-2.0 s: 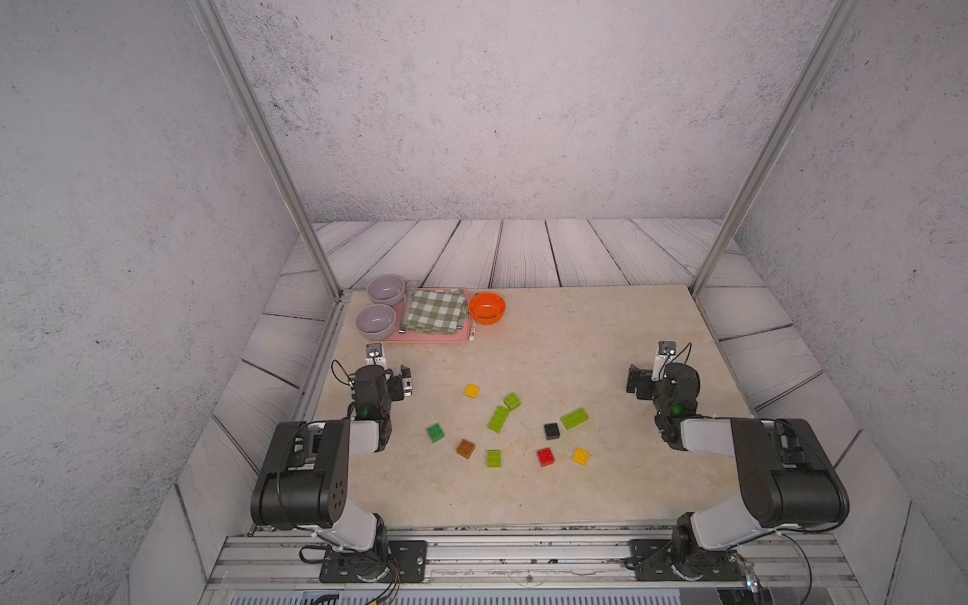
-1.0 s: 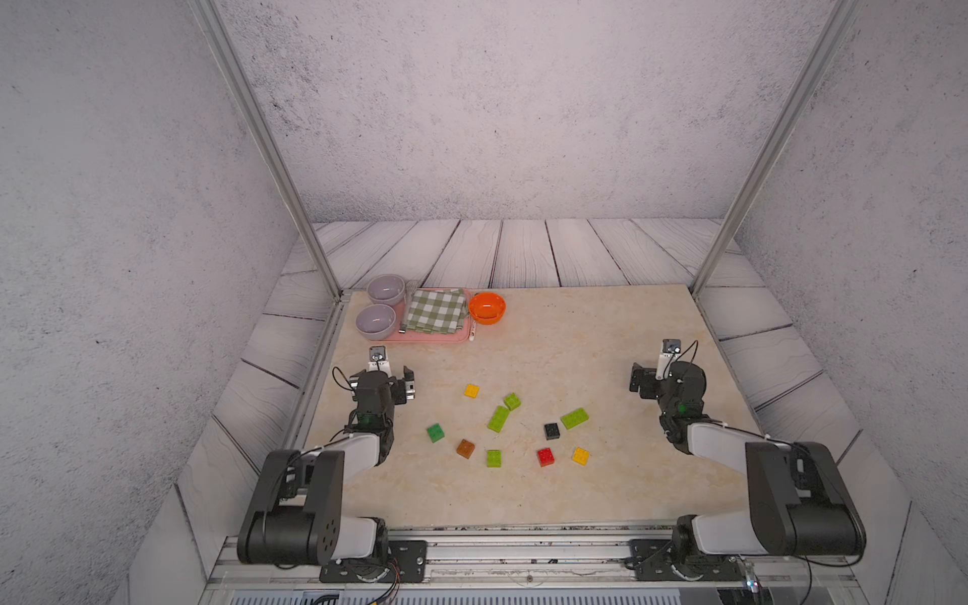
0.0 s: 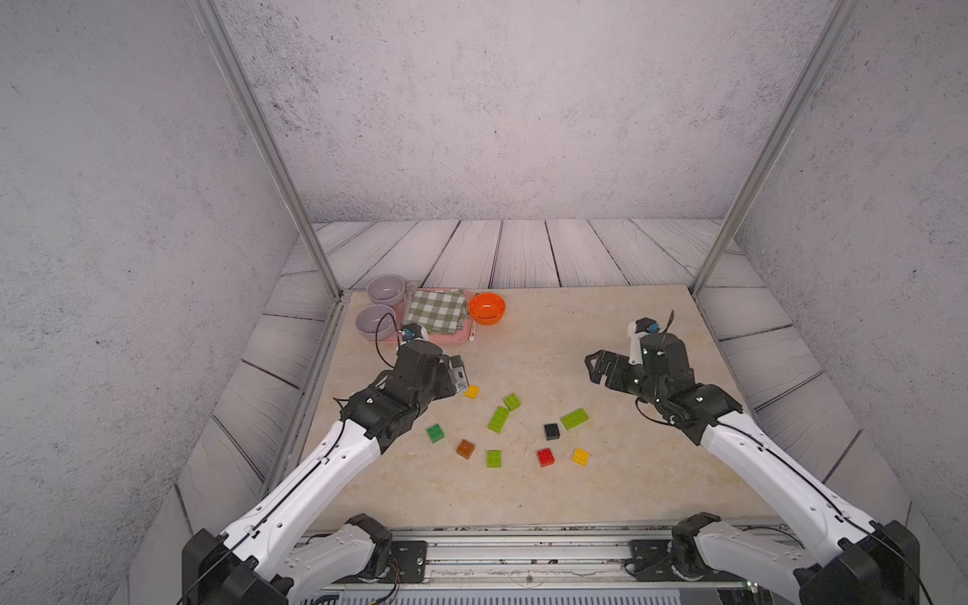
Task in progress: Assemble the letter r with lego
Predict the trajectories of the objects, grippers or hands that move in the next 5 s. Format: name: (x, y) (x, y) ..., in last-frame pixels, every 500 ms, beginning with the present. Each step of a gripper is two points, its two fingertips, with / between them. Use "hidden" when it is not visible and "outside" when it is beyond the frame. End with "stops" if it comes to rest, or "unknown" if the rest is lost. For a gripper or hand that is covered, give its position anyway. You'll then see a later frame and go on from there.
robot's left gripper: (421, 374)/(461, 364) (458, 408)/(498, 408) (470, 447)/(502, 444) (479, 452)/(506, 448) (479, 452)/(502, 444) (479, 453)/(502, 445) (496, 438)/(520, 432) (517, 421)/(535, 411) (510, 424)/(528, 413) stops
robot's right gripper: (589, 358)/(623, 367) (546, 427)/(582, 423) (540, 455)/(569, 448) (536, 459)/(558, 453) (537, 462)/(556, 456) (538, 460)/(551, 456) (550, 436)/(564, 433) (552, 424)/(565, 421) (547, 428)/(559, 425) stops

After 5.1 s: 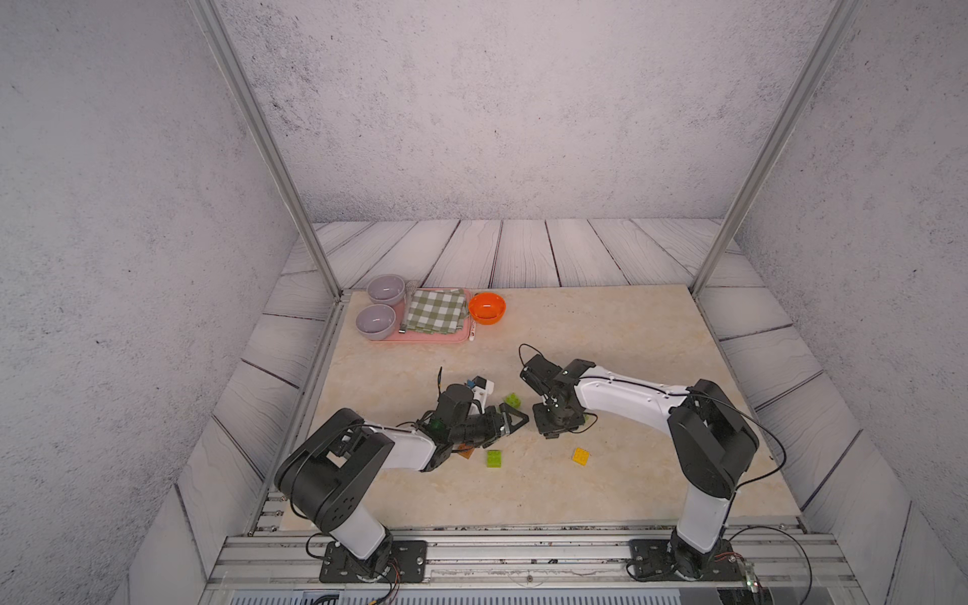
lime square brick: (493, 458) (493, 458) (493, 458) (493, 458) (498, 459) (516, 461) (529, 461) stops
robot's left gripper: (511, 428)/(528, 418) (510, 430)/(527, 421) (506, 427)/(524, 417) (485, 437)/(504, 434) (485, 457)/(493, 456) (508, 461)/(513, 460) (522, 455)/(535, 451) (497, 429)/(508, 426) (493, 441)/(501, 437) stops
robot's right gripper: (547, 429)/(560, 427) (546, 430)/(559, 428) (545, 433)/(558, 430) (551, 429)/(564, 426) (558, 425)/(570, 422) (560, 425)/(572, 423) (580, 430)/(594, 430) (550, 450)/(564, 451) (535, 448)/(549, 451) (528, 453)/(543, 457) (525, 457)/(539, 460)

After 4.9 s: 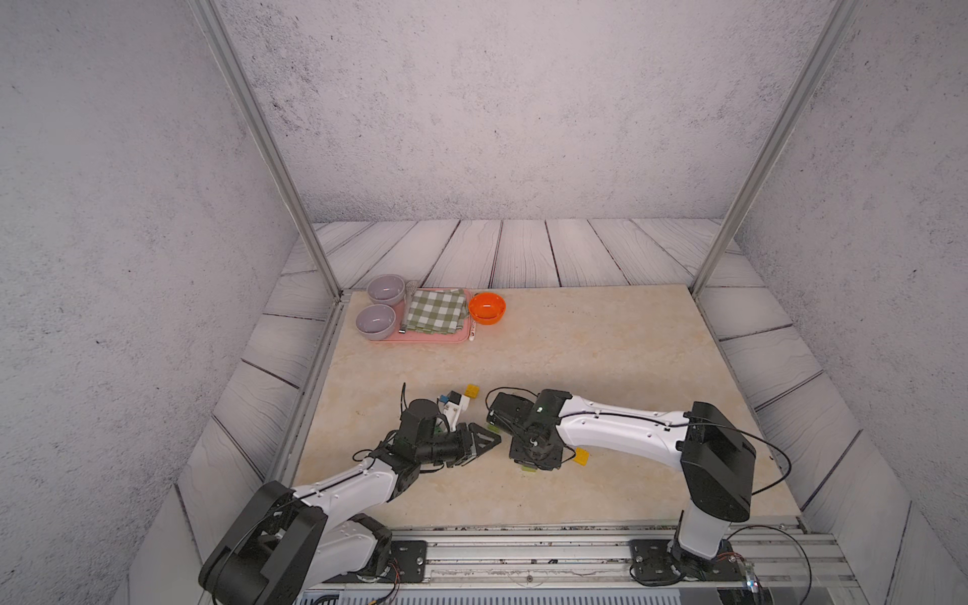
red square brick: hidden hidden hidden hidden hidden hidden (528, 458) (528, 458) (528, 458) hidden (540, 443)
black square brick: hidden hidden hidden hidden hidden hidden (528, 461) (528, 461) (528, 461) hidden (540, 446)
robot's left gripper: (492, 444)/(500, 438) (492, 447)/(500, 441) (492, 448)/(500, 442) (492, 449)/(499, 444) (491, 450)/(499, 444) (491, 446)/(499, 441) (489, 441)/(497, 436) (483, 439)/(491, 434) (472, 428)/(483, 423) (482, 416)/(497, 411) (480, 419)/(495, 415)
robot's right gripper: (525, 457)/(539, 460) (522, 456)/(537, 459) (524, 456)/(538, 459) (523, 455)/(537, 458) (523, 456)/(537, 459) (522, 457)/(536, 461) (523, 461)/(537, 464) (523, 462)/(537, 465) (533, 444)/(548, 447) (549, 437)/(563, 433) (535, 446)/(548, 444)

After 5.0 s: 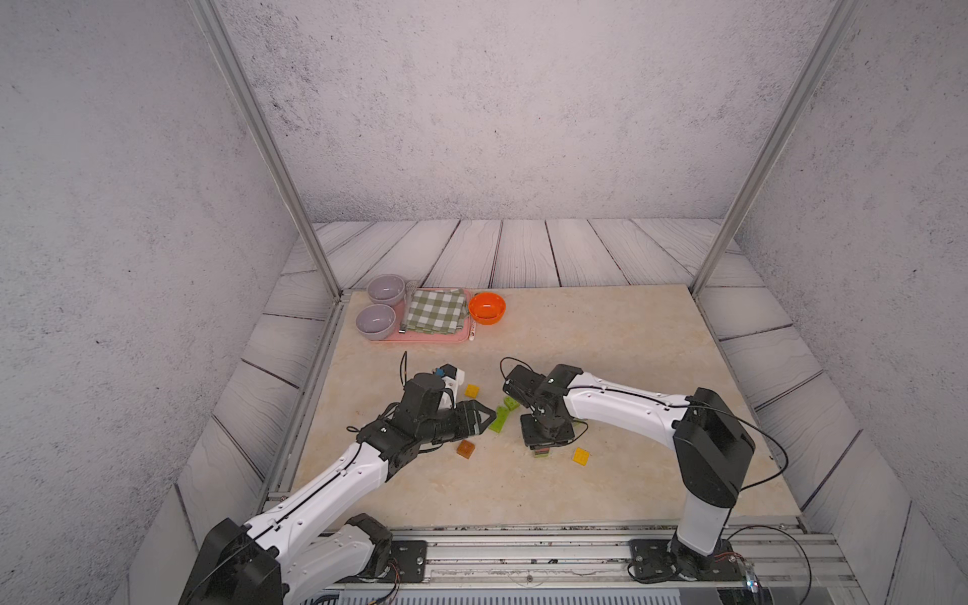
robot's left gripper: (481, 419)/(495, 415) (479, 421)/(494, 417) (471, 409)/(490, 406) (481, 410)/(501, 413) (485, 420)/(508, 425) (488, 420)/(509, 427) (488, 420)/(505, 427) (490, 420)/(505, 427) (491, 420)/(503, 425) (505, 405)/(518, 410) (575, 434)/(588, 441)
robot's right gripper: (535, 445)/(549, 443) (524, 450)/(559, 446) (540, 411)/(579, 411) (577, 417)/(612, 421) (567, 415)/(598, 418) (567, 420)/(598, 422) (569, 422)/(599, 424) (569, 424)/(599, 426) (573, 421)/(602, 423) (599, 416)/(634, 426) (649, 418)/(688, 442)

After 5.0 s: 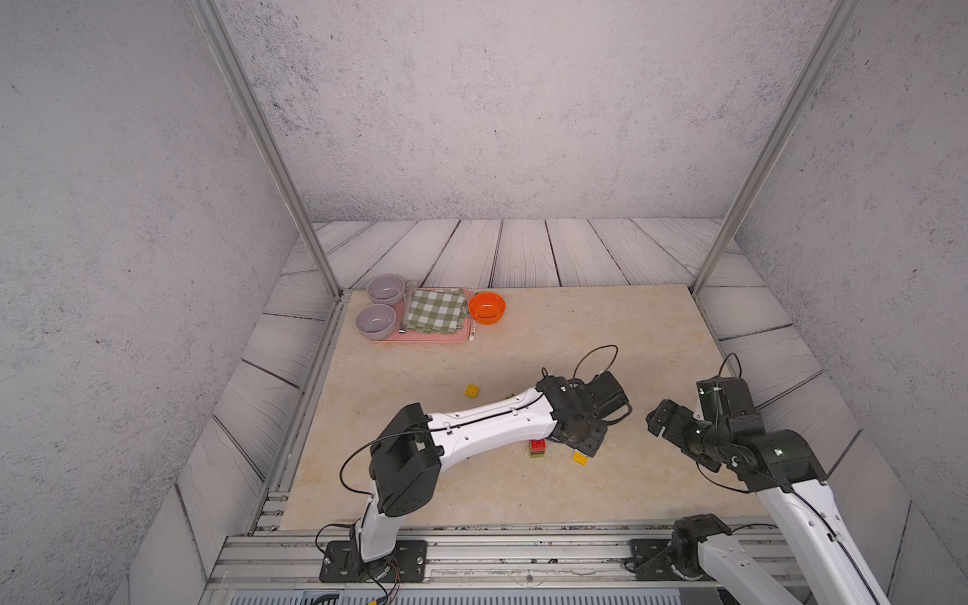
robot's right gripper: (649, 418)/(688, 442) (689, 416)/(731, 444) (706, 404)/(749, 430) (700, 403)/(741, 427) (688, 403)/(727, 425) (672, 409)/(709, 429) stops

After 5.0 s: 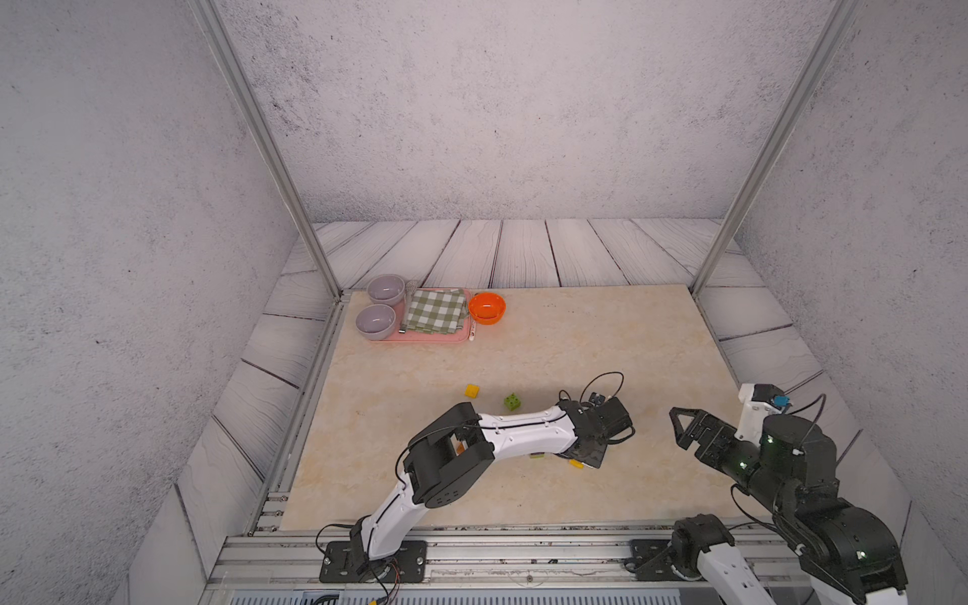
yellow square brick: (578, 460) hidden hidden hidden hidden hidden (522, 445) hidden hidden hidden hidden
robot's left gripper: (577, 447)/(590, 453) (591, 426)/(604, 434) (526, 419)/(534, 435) (511, 434)/(511, 451) (524, 434)/(524, 449) stops
robot's right gripper: (673, 409)/(710, 430) (680, 410)/(722, 428) (632, 410)/(669, 418) (574, 423)/(595, 429) (561, 433)/(573, 441) (556, 435)/(562, 439) (549, 435)/(561, 444) (546, 439)/(558, 448) stops

